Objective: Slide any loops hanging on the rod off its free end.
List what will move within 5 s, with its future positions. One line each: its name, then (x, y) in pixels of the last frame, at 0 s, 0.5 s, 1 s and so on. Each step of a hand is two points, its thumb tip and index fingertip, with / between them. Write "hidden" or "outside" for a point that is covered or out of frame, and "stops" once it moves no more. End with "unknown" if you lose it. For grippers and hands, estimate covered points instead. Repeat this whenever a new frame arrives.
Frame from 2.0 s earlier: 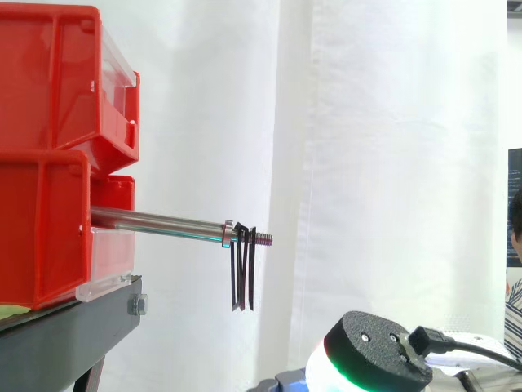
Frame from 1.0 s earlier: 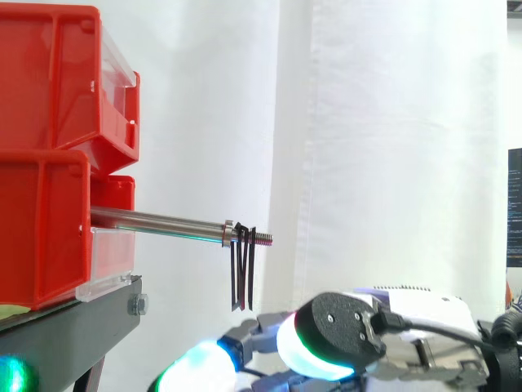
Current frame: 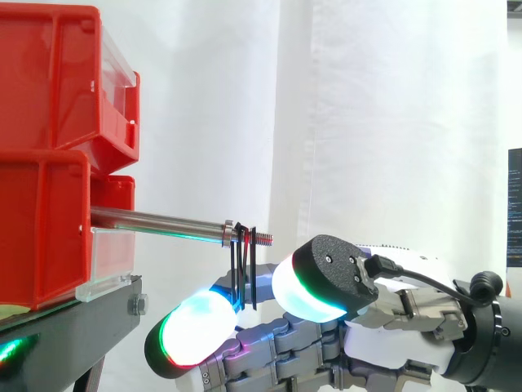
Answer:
black rubber loop: (236, 267) (236, 267) (238, 266) (242, 266) (243, 270) (242, 268) (244, 270) (247, 274) (261, 284) (318, 298) (347, 244)
black rubber loop: (242, 268) (242, 268) (242, 268) (246, 267) (249, 270) (249, 268) (251, 271) (253, 275) (267, 283) (323, 293) (355, 237)
black rubber loop: (253, 269) (252, 269) (251, 268) (254, 267) (256, 268) (256, 267) (258, 270) (260, 274) (273, 283) (328, 292) (362, 237)
threaded steel rod: (179, 227) (179, 227) (179, 227) (179, 227) (179, 227) (179, 227) (178, 228) (178, 229) (178, 232) (183, 240) (184, 239)
five-fingered robot hand: (285, 296)/(211, 326) (271, 287)/(215, 307) (266, 278)/(217, 297) (266, 281)/(229, 305) (262, 290)/(236, 311) (260, 291)/(236, 307) (264, 295)/(239, 310) (268, 301)/(244, 316) (284, 310)/(261, 325) (345, 311)/(323, 328) (381, 244)/(364, 264)

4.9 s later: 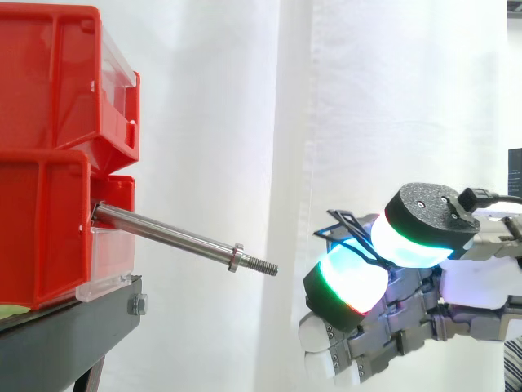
black rubber loop: (349, 247) (338, 235) (347, 231) (349, 229) (348, 231) (357, 236) (359, 234) (354, 244) (352, 238) (350, 241) (343, 248)
black rubber loop: (357, 239) (344, 229) (354, 228) (357, 227) (356, 228) (366, 231) (369, 231) (362, 240) (366, 246) (365, 244) (358, 252)
black rubber loop: (365, 238) (350, 229) (358, 228) (359, 227) (359, 228) (370, 231) (373, 231) (371, 241) (362, 237) (369, 244) (375, 270)
five-fingered robot hand: (384, 247)/(367, 268) (370, 231)/(350, 249) (377, 235)/(353, 250) (379, 236)/(354, 249) (379, 234)/(358, 248) (387, 238)/(368, 252) (390, 238)/(368, 252) (383, 235)/(364, 250) (386, 231)/(351, 242) (376, 233)/(349, 245) (381, 248)/(344, 246)

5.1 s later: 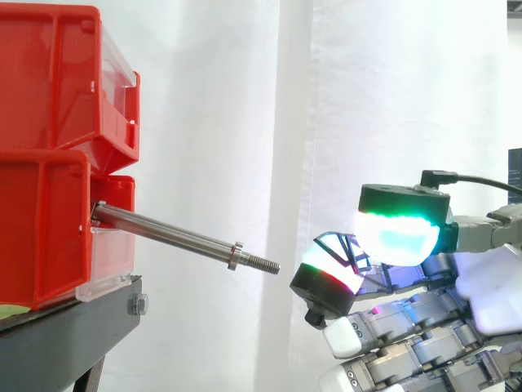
black rubber loop: (342, 249) (343, 237) (345, 236) (347, 235) (345, 231) (344, 225) (344, 222) (344, 229) (339, 227) (345, 229) (356, 241)
black rubber loop: (356, 254) (354, 242) (357, 242) (358, 243) (357, 243) (368, 270) hidden hidden hidden hidden hidden
five-fingered robot hand: (383, 252)/(343, 247) (374, 224)/(342, 237) (373, 226)/(343, 235) (368, 212)/(345, 234) (371, 218)/(343, 229) (379, 212)/(342, 224) (368, 204)/(342, 222) (363, 208)/(340, 223) (359, 208)/(334, 218) (360, 209)/(337, 220) (366, 223)/(344, 232)

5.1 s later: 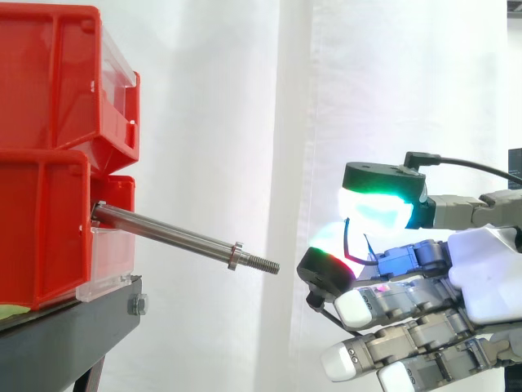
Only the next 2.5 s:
robot's hand: (389, 274) (390, 281) (386, 282) (379, 284) stops

